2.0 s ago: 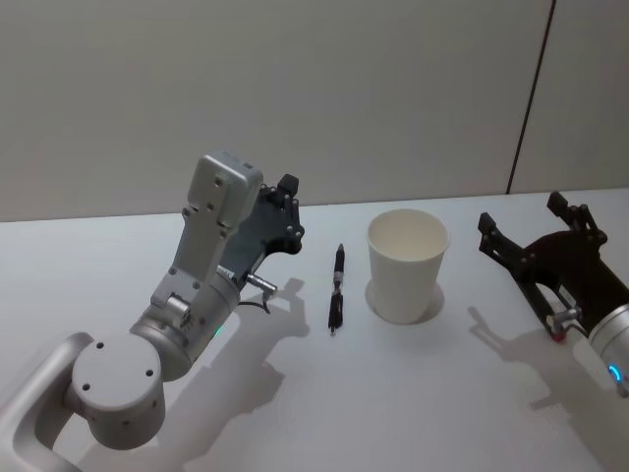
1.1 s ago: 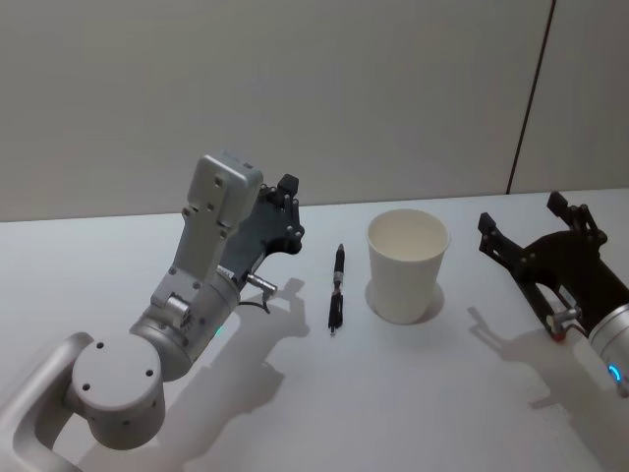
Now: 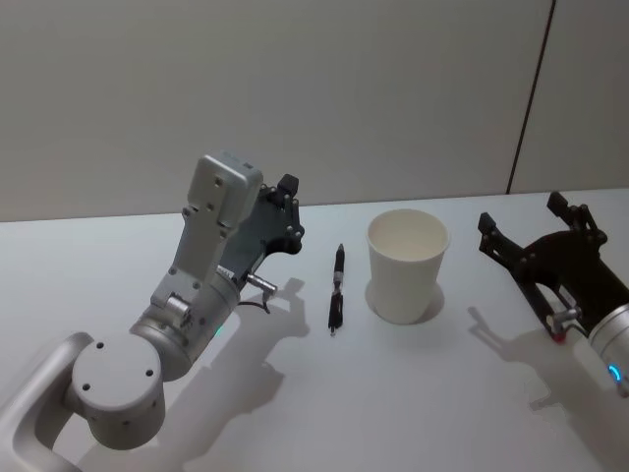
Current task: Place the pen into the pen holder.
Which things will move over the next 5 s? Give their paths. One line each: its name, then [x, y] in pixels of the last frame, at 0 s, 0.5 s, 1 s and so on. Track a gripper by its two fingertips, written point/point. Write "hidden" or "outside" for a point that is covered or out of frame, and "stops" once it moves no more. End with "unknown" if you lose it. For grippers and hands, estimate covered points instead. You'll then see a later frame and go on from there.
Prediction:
robot's right gripper: [484, 218]/[550, 197] [484, 217]/[550, 196] [486, 212]/[545, 186] [514, 191]/[567, 165] [528, 193]/[583, 171] [514, 220]/[568, 203] [497, 249]/[550, 234] [487, 268]/[539, 249] [480, 274]/[531, 255] [482, 272]/[522, 257] [484, 273]/[518, 259]

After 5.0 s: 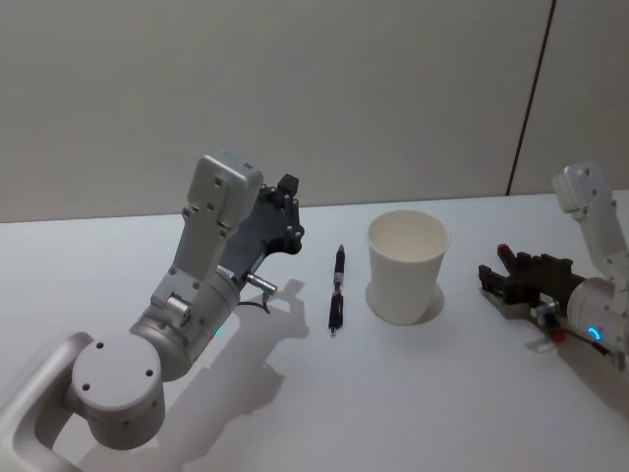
black marker with red ends: [531, 292] [530, 293] [529, 293] [529, 293] [528, 293] [527, 293] [528, 280] [531, 238] [539, 177] [530, 129] [476, 116]
robot's right gripper: [484, 273]/[518, 259] [487, 272]/[516, 261] [490, 271]/[514, 262] [493, 270]/[512, 263] [496, 270]/[510, 264] [498, 269]/[509, 265] [499, 261]/[509, 257] [501, 212]/[512, 208] [510, 144]/[521, 139] [510, 89]/[523, 83] [449, 84]/[461, 78]

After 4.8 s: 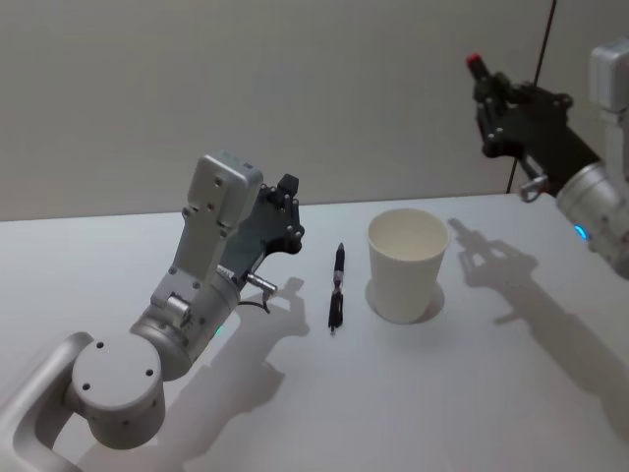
black marker with red ends: [507, 120] [430, 111] [396, 120] [395, 136] [386, 149] [381, 162] [386, 173] [388, 192] [392, 235] [386, 245] [393, 238]
robot's right gripper: [480, 86]/[493, 80] [404, 80]/[416, 72] [370, 90]/[382, 83] [369, 106]/[381, 99] [355, 120]/[366, 113] [355, 133]/[366, 126] [363, 143]/[374, 137] [362, 156]/[373, 149] [351, 163]/[379, 146] [339, 173]/[392, 140] [391, 164]/[450, 128]

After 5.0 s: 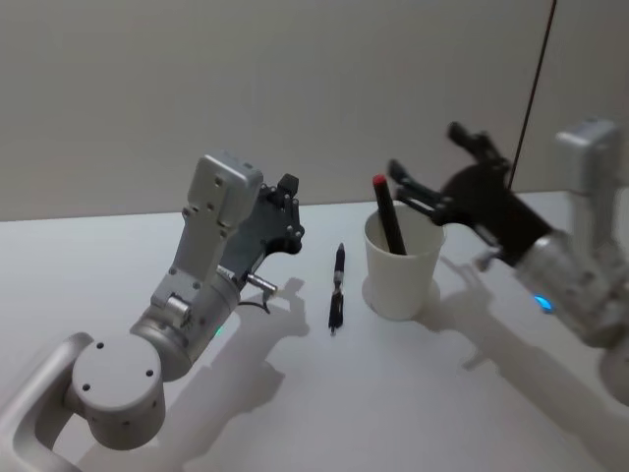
robot's left gripper: [289, 184]/[291, 185] [289, 184]/[291, 185] [289, 184]/[291, 185] [285, 179]/[298, 186] [272, 171]/[313, 192] [251, 190]/[312, 221] [231, 202]/[292, 229] [231, 218]/[291, 243] [232, 225]/[292, 250] [236, 219]/[296, 245] [259, 169]/[323, 200]
robot's right gripper: [391, 164]/[450, 128] [477, 155]/[541, 119] [501, 152]/[566, 115] [507, 151]/[573, 113] [509, 151]/[575, 113] [509, 151]/[576, 113] [509, 151]/[576, 113] [509, 151]/[576, 113] [509, 151]/[576, 113] [507, 155]/[573, 119] [489, 201]/[556, 177]

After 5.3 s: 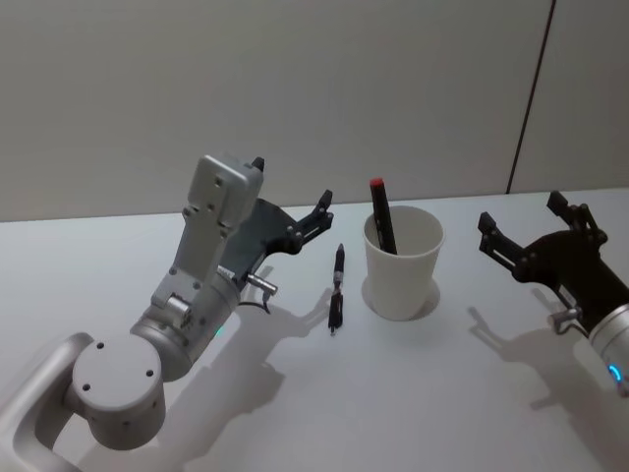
robot's left gripper: [261, 166]/[324, 198] [267, 171]/[329, 204] [273, 182]/[336, 210] [264, 197]/[328, 218] [254, 225]/[318, 245] [260, 241]/[323, 261] [270, 254]/[332, 276] [287, 266]/[348, 289] [297, 275]/[357, 298] [301, 287]/[360, 309] [304, 295]/[363, 317]

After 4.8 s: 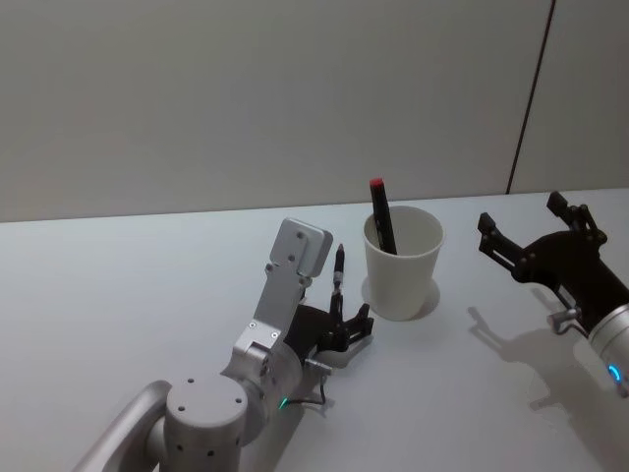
black and silver ballpoint pen: [337, 288] [337, 288] [337, 288] [337, 288] [341, 289] [345, 291] [349, 292] [352, 292] [352, 292] [349, 281] [344, 265]
robot's left gripper: [303, 292]/[362, 314] [306, 297]/[364, 320] [307, 299]/[365, 323] [310, 299]/[367, 325] [314, 301]/[367, 326] [327, 307]/[353, 319] [333, 311]/[345, 317] [333, 311]/[345, 316] [333, 311]/[345, 316] [333, 307]/[344, 312] [319, 265]/[331, 271]

